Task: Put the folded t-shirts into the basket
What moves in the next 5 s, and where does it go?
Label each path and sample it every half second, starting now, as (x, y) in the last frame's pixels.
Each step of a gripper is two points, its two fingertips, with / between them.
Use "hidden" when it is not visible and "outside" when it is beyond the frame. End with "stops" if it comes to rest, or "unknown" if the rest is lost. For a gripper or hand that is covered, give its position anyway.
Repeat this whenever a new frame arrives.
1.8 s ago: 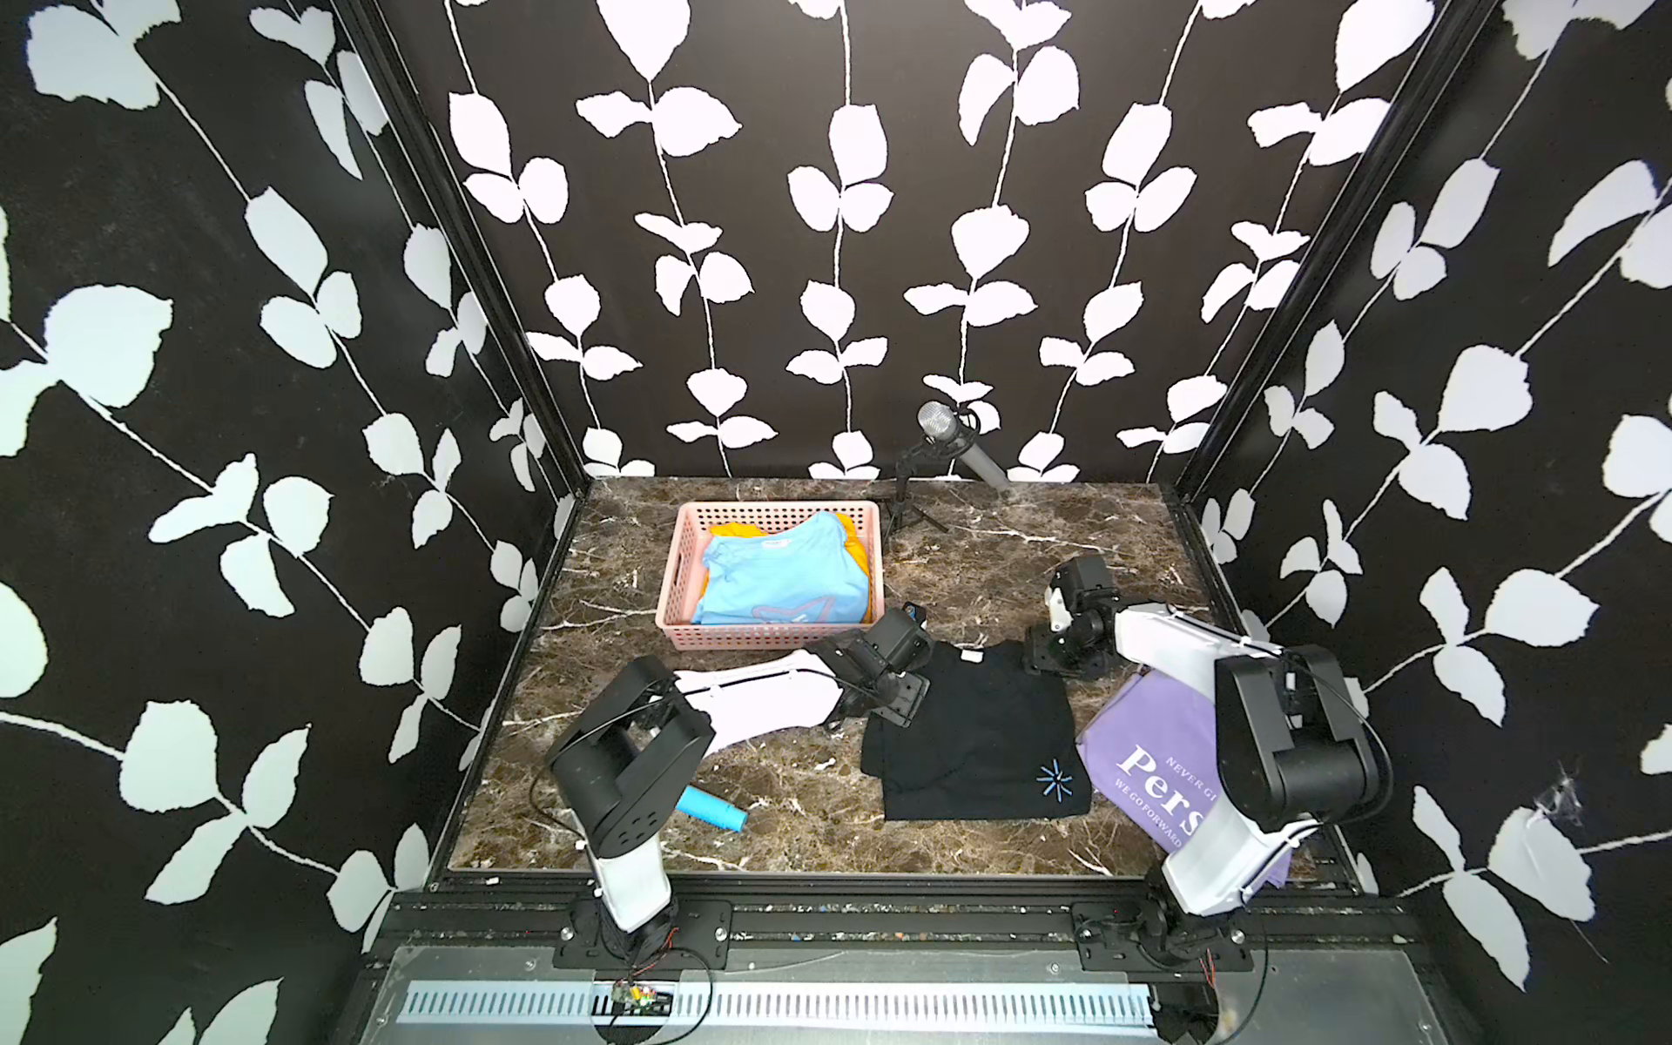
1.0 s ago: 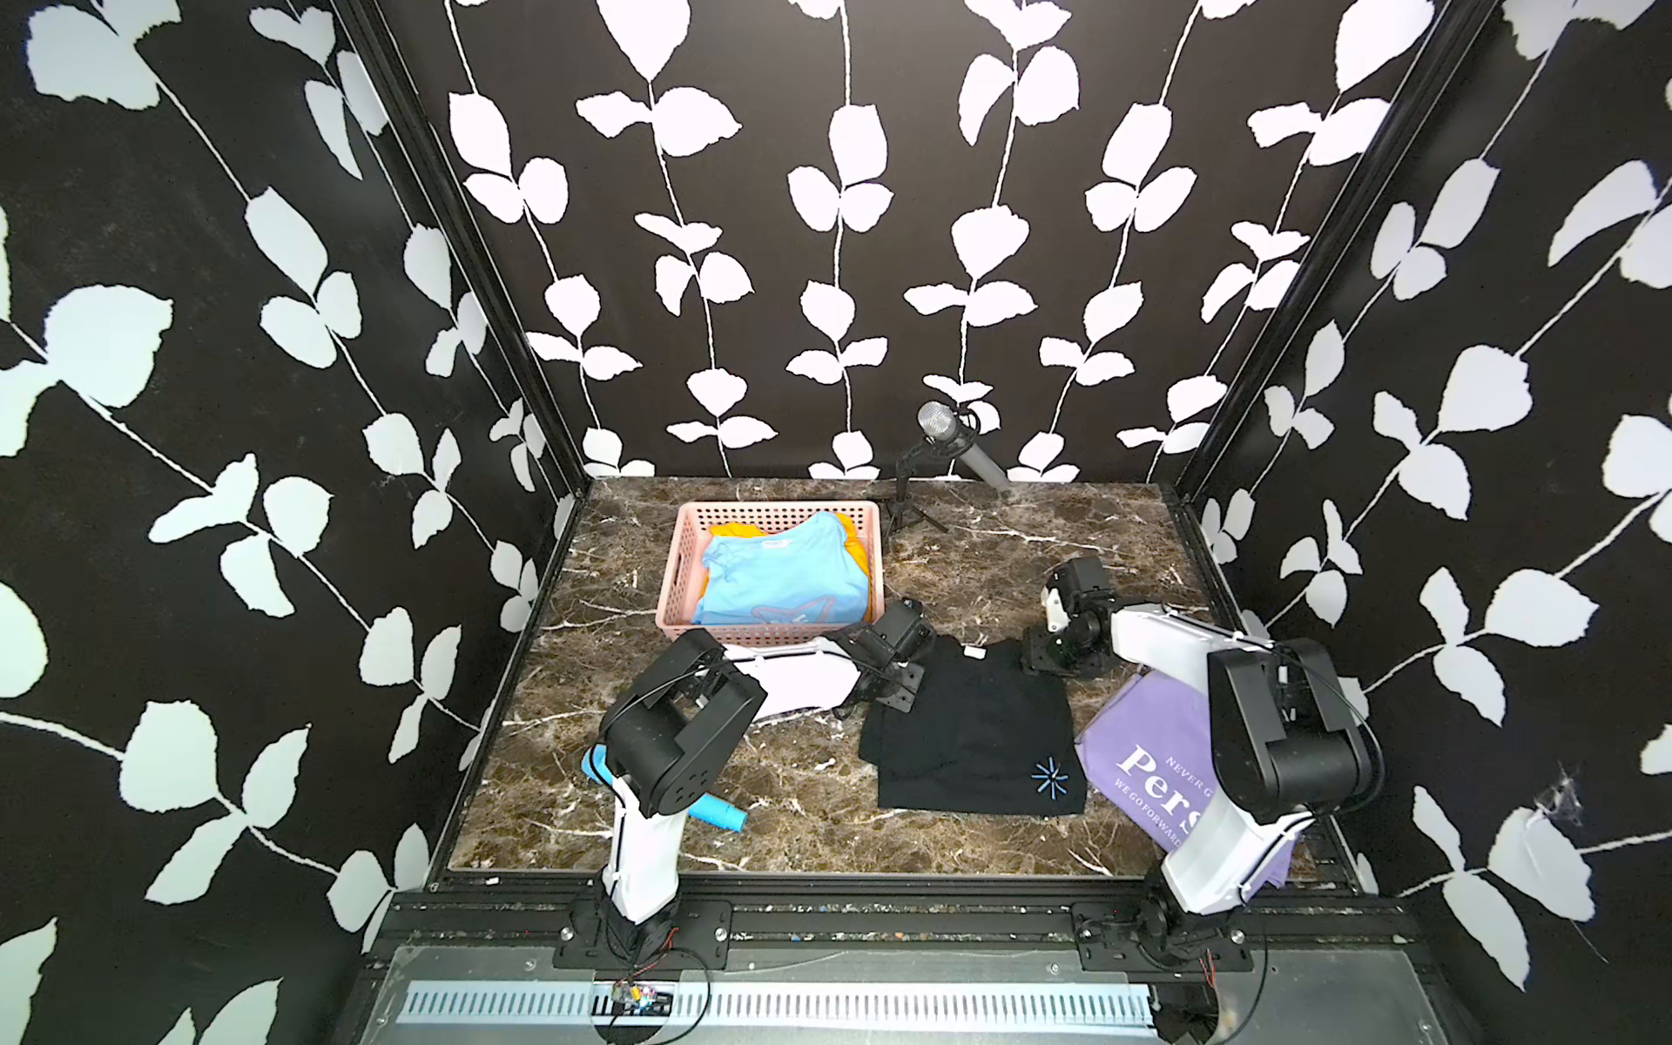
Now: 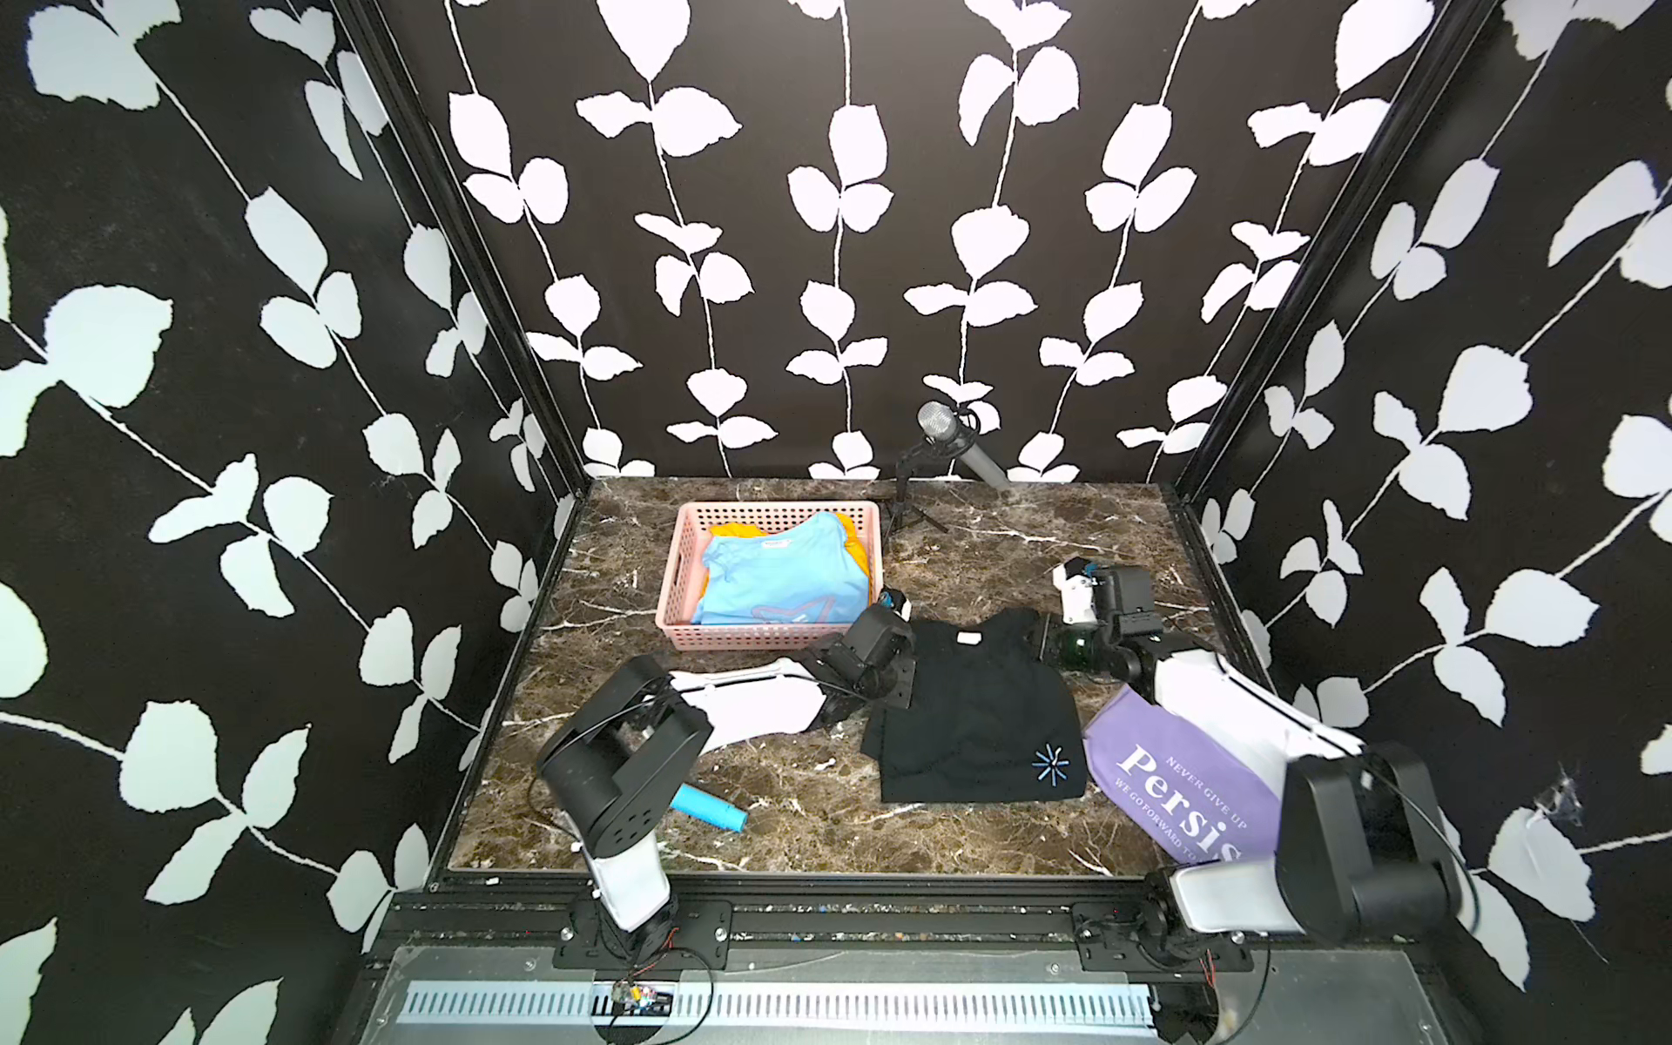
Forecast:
black folded t-shirt: (977, 713) (941, 662) (890, 615) (803, 586) (771, 570) stops
robot's left gripper: (905, 667)/(908, 668) (900, 625)/(903, 625) (815, 578)/(818, 579) (711, 544)/(715, 544) (699, 535)/(702, 535) (706, 535)/(709, 535) (714, 548)/(717, 548) (716, 551)/(719, 551) (718, 546)/(720, 546) (711, 549)/(724, 549) (694, 538)/(717, 538)
robot's right gripper: (1020, 637)/(1023, 638) (1016, 593)/(1020, 594) (946, 554)/(949, 555) (846, 520)/(850, 521) (818, 507)/(822, 507) (824, 507)/(828, 508) (825, 522)/(829, 523) (831, 530)/(835, 531) (833, 525)/(836, 526) (833, 525)/(844, 527) (833, 502)/(860, 503)

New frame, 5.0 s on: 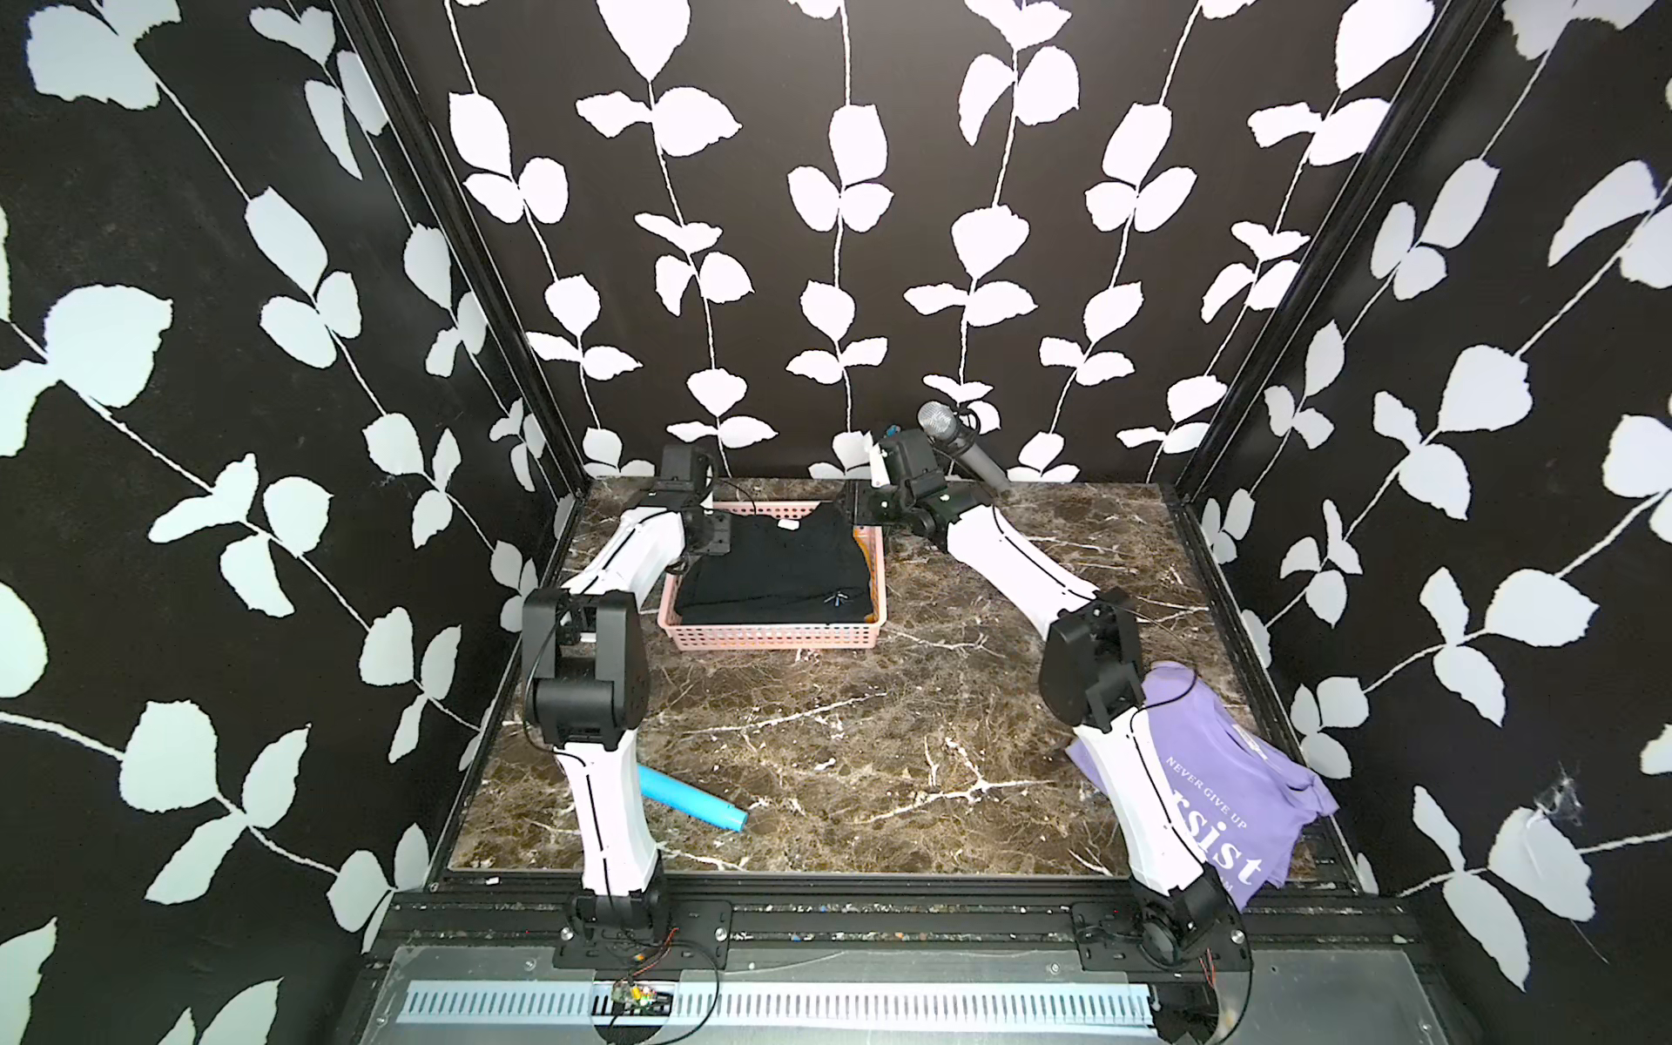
purple Persist t-shirt: (1199, 776) (1199, 776) (1199, 776) (1199, 776) (1199, 776) (1199, 776) (1199, 776) (1189, 774) (1092, 747) (1015, 734) (966, 734)
robot's left gripper: (694, 538)/(717, 538) (711, 563)/(735, 560) (718, 590)/(743, 588) (705, 596)/(731, 596) (702, 557)/(733, 554) (770, 597)/(816, 603) (807, 616)/(851, 625) (807, 618)/(851, 627) (790, 625)/(836, 635) (749, 628)/(799, 633) (794, 661)/(837, 666)
robot's right gripper: (833, 502)/(860, 503) (808, 555)/(831, 552) (820, 608)/(834, 605) (825, 599)/(846, 594) (869, 558)/(900, 556) (1055, 668)/(1107, 676) (1077, 707)/(1123, 717) (1084, 706)/(1094, 708) (1021, 705)/(1021, 705) (862, 734)/(863, 733) (943, 664)/(981, 664)

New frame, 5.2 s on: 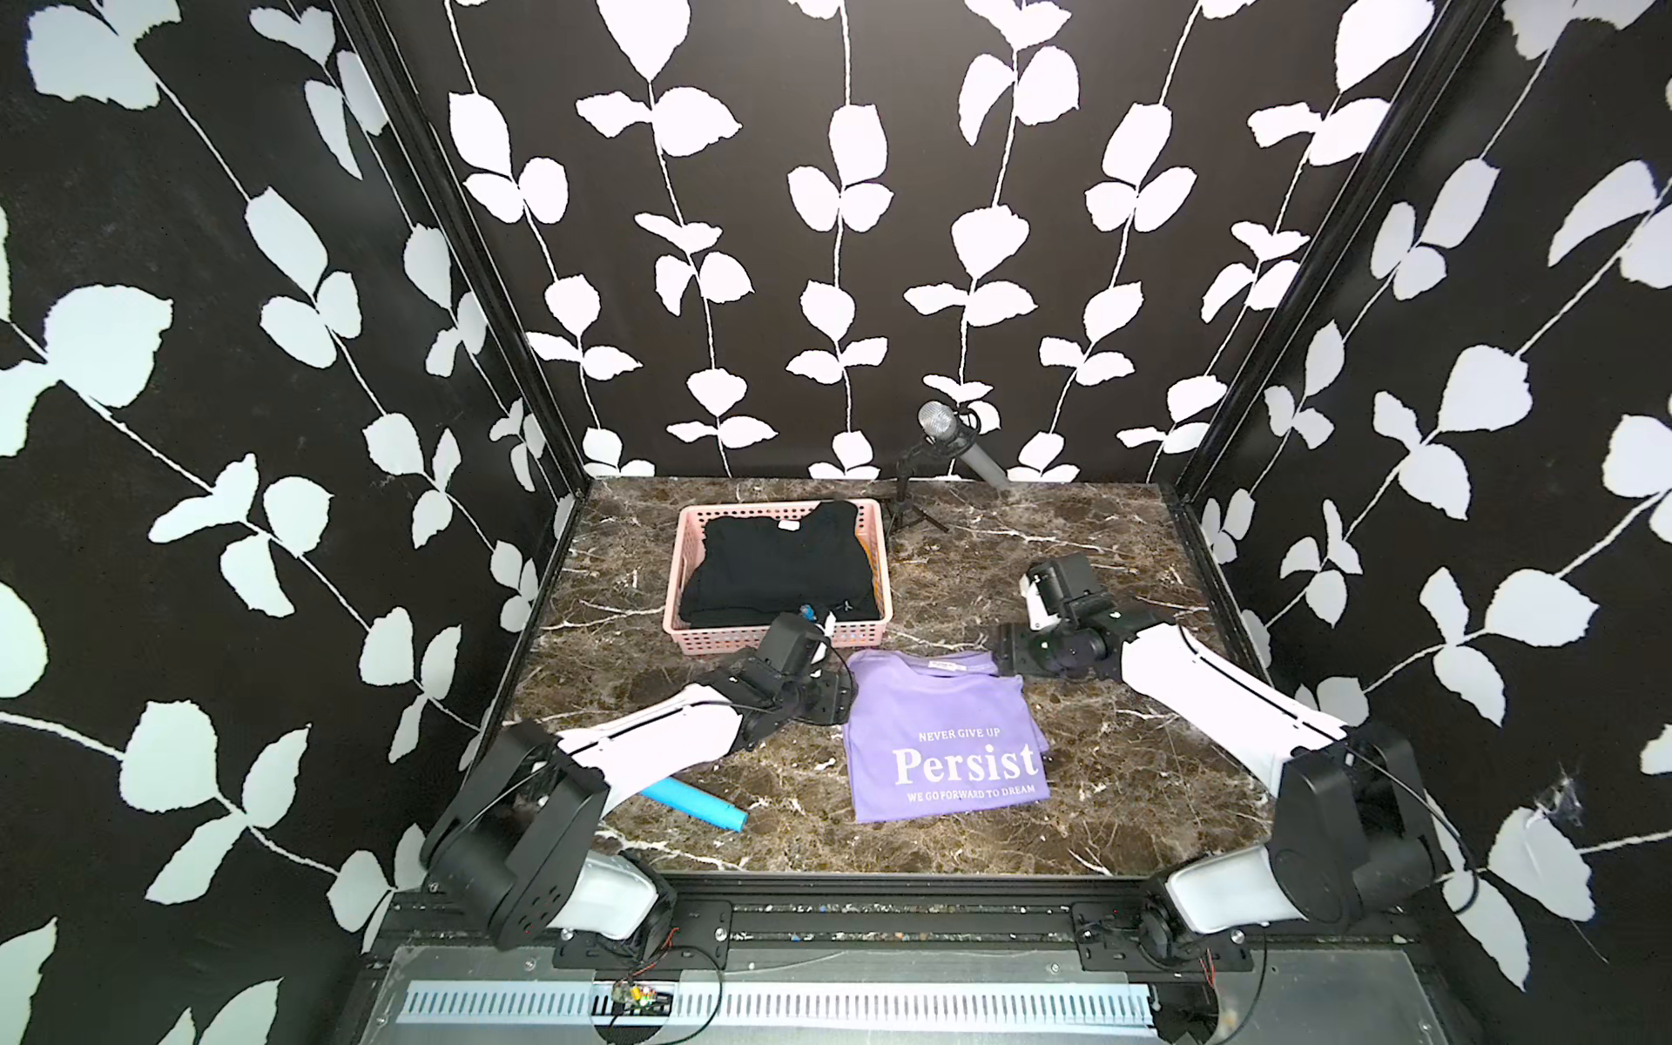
purple Persist t-shirt: (946, 734) (946, 734) (946, 735) (946, 737) (943, 738) (936, 714) (901, 656) (826, 602) (792, 584) (771, 572) (773, 567)
robot's left gripper: (811, 680)/(854, 688) (832, 685)/(870, 688) (862, 686)/(882, 687) (835, 695)/(871, 698) (862, 698)/(869, 698) (869, 673)/(871, 674) (823, 615)/(826, 615) (737, 562)/(740, 562) (704, 547)/(707, 547) (699, 536)/(701, 535) (708, 530)/(710, 530)
robot's right gripper: (991, 655)/(1033, 659) (983, 674)/(1023, 675) (975, 670)/(996, 672) (979, 675)/(997, 677) (983, 676)/(986, 676) (994, 662)/(998, 662) (959, 600)/(962, 600) (877, 548)/(881, 548) (831, 527)/(835, 527) (810, 511)/(814, 511) (820, 512)/(824, 513)

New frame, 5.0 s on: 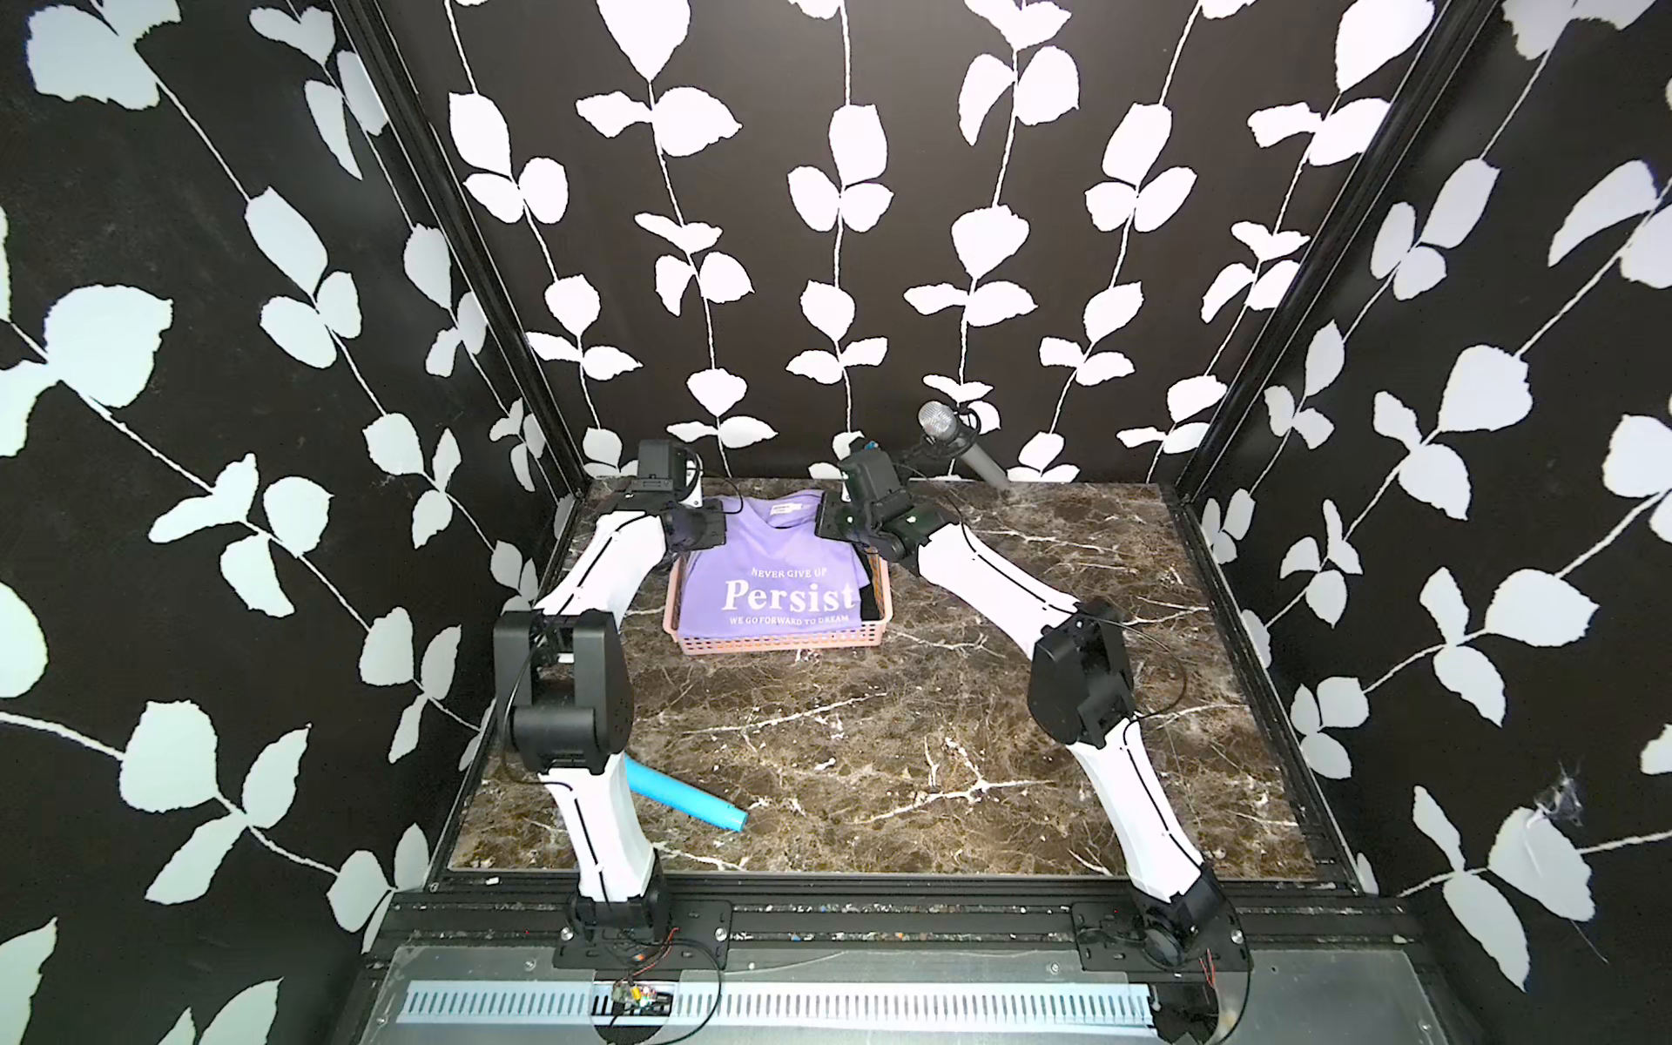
robot's left gripper: (708, 530)/(710, 530) (715, 538)/(718, 538) (695, 549)/(721, 546) (696, 522)/(728, 518) (727, 531)/(752, 528) (725, 544)/(752, 541) (705, 553)/(737, 549) (714, 600)/(746, 597) (704, 599)/(738, 595) (649, 570)/(694, 563) (595, 639)/(663, 621)
robot's right gripper: (820, 512)/(824, 512) (831, 518)/(834, 519) (833, 513)/(857, 516) (822, 501)/(853, 500) (815, 511)/(835, 510) (816, 523)/(839, 522) (824, 528)/(853, 524) (816, 599)/(834, 595) (833, 602)/(860, 595) (931, 557)/(972, 551) (1052, 609)/(1121, 609)

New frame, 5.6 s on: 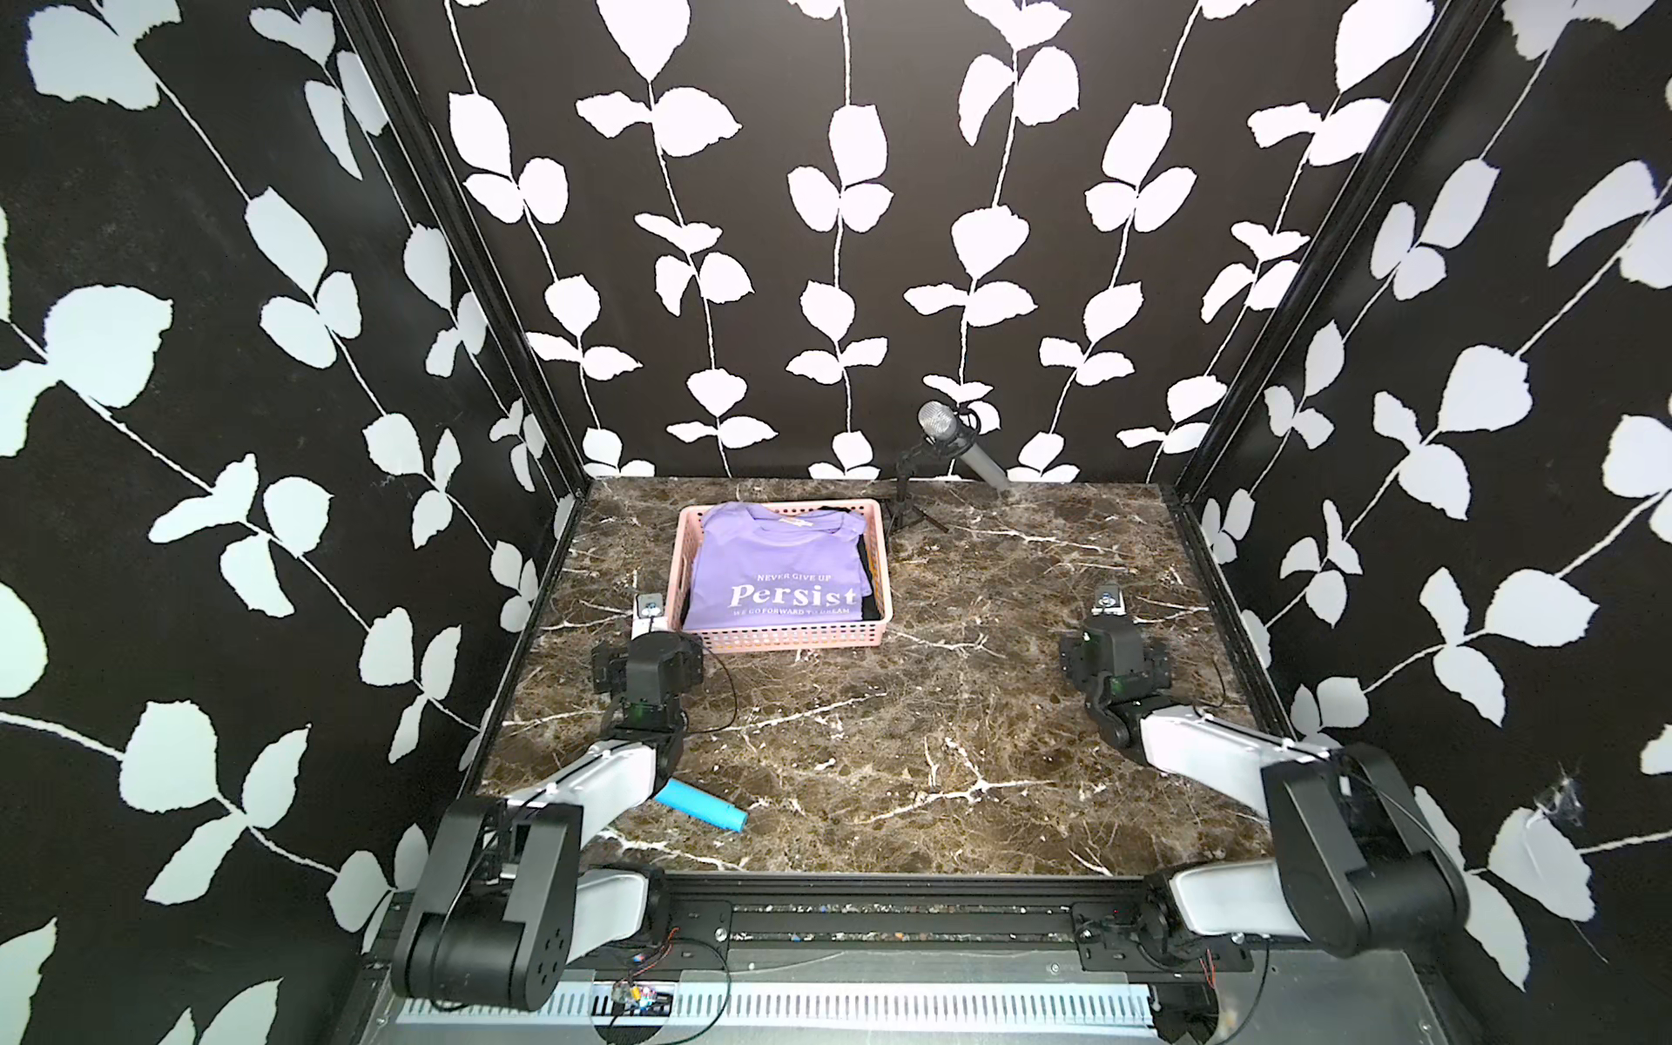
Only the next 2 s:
robot's left gripper: (609, 645)/(674, 636) (631, 634)/(694, 632) (644, 627)/(705, 627) stops

